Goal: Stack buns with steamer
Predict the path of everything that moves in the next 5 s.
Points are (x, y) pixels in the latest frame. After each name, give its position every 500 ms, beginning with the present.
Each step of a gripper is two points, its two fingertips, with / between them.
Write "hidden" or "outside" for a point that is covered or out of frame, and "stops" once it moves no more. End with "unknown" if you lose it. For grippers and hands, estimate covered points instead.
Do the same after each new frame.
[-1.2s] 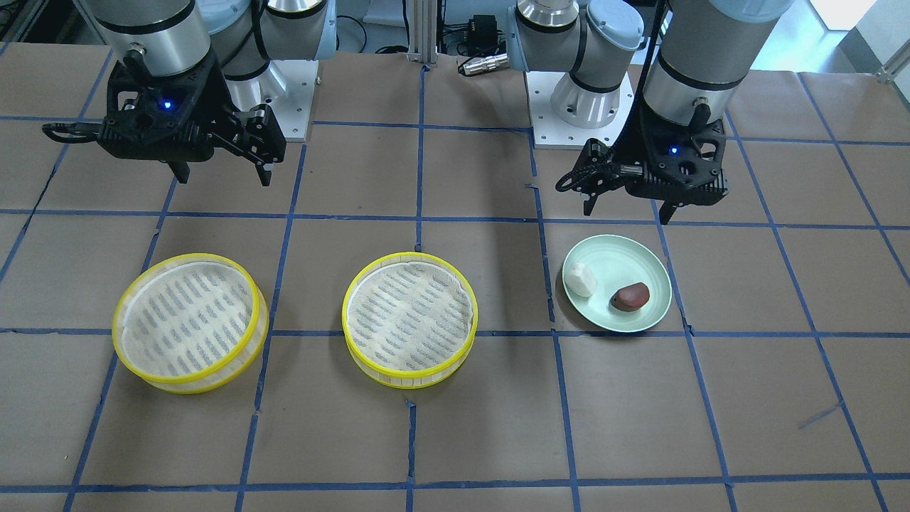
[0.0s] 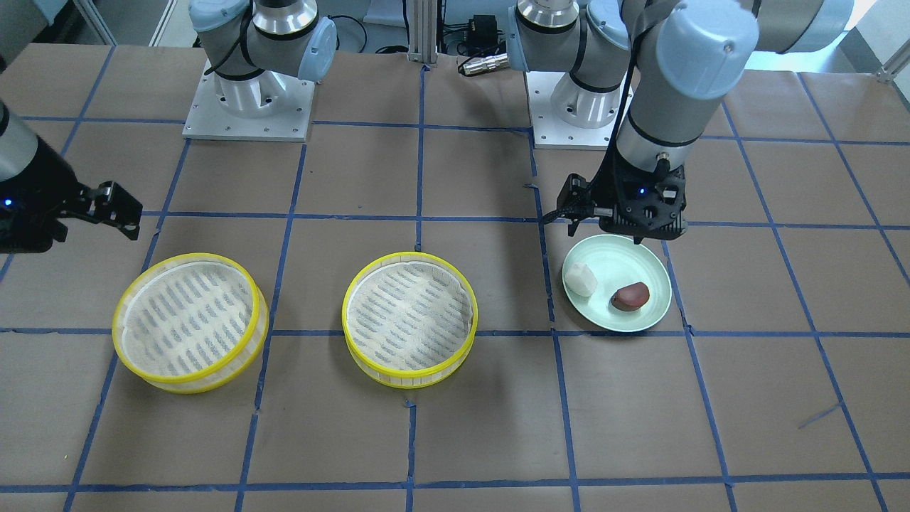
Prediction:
yellow-rimmed steamer tray: (191, 323) (191, 323) (191, 323) (187, 323) (172, 321) (147, 309) (221, 308) (296, 307) (376, 306) (417, 305) (414, 304)
white bun: (580, 280) hidden hidden hidden (564, 274) hidden hidden (407, 290) hidden hidden hidden
robot's left gripper: (632, 238)/(574, 231) (614, 283)/(562, 278) (602, 278)/(557, 274) (586, 280)/(573, 279) (550, 262)/(545, 262) (453, 270)/(448, 269) (458, 280)/(418, 278) (565, 301)/(510, 294) (639, 295)/(590, 286) (642, 288)/(601, 281) (625, 287)/(616, 285)
robot's right gripper: (138, 234)/(71, 235) (129, 306)/(72, 309) (141, 318)/(105, 320) (124, 322)/(119, 322) (103, 320)/(98, 320) (70, 305)/(64, 305) (122, 297)/(116, 297) (236, 308)/(230, 308) (336, 305)/(331, 305) (350, 304)/(345, 304) (345, 301)/(340, 301)

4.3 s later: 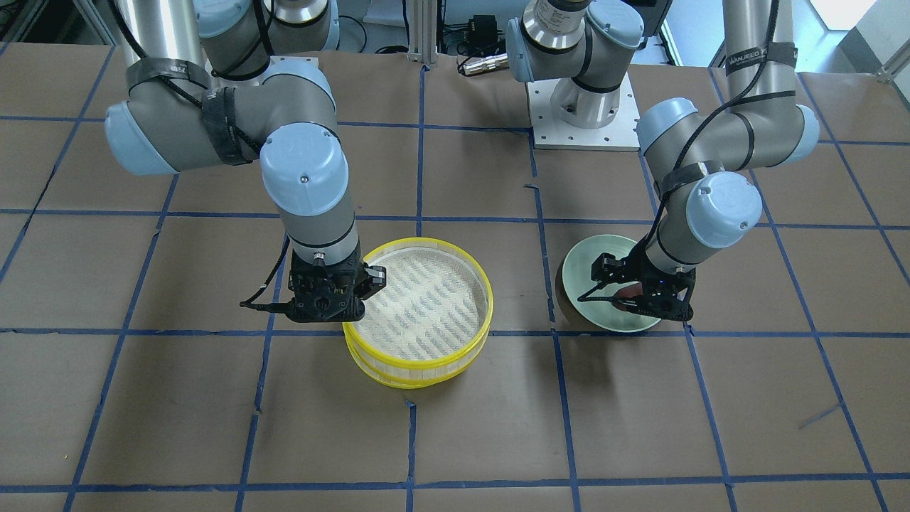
yellow-rimmed steamer tray: (418, 306) (415, 305) (412, 303) (409, 301) (406, 299) (409, 300) (408, 301) (403, 302) stops
brown bun: (630, 296) (631, 300) (632, 304) (609, 305) (569, 302) (564, 296) (536, 293) (484, 294) (442, 294) (422, 294) (403, 294)
robot's left gripper: (645, 290)/(600, 282) (635, 287)/(606, 282) (627, 290)/(625, 290) (626, 291)/(625, 291) (566, 289)/(565, 289) (564, 280)/(563, 280) (550, 277)/(549, 277) (502, 276)/(501, 276) (434, 286)/(432, 286) (448, 289)/(402, 287) (577, 276)/(511, 263)
robot's right gripper: (349, 304)/(344, 304) (349, 302)/(344, 302) (342, 301)/(338, 301) (336, 298)/(331, 298) (337, 295)/(332, 295) (342, 297)/(338, 297) (317, 299)/(277, 298) (241, 247)/(175, 240) (222, 217)/(153, 208) stops

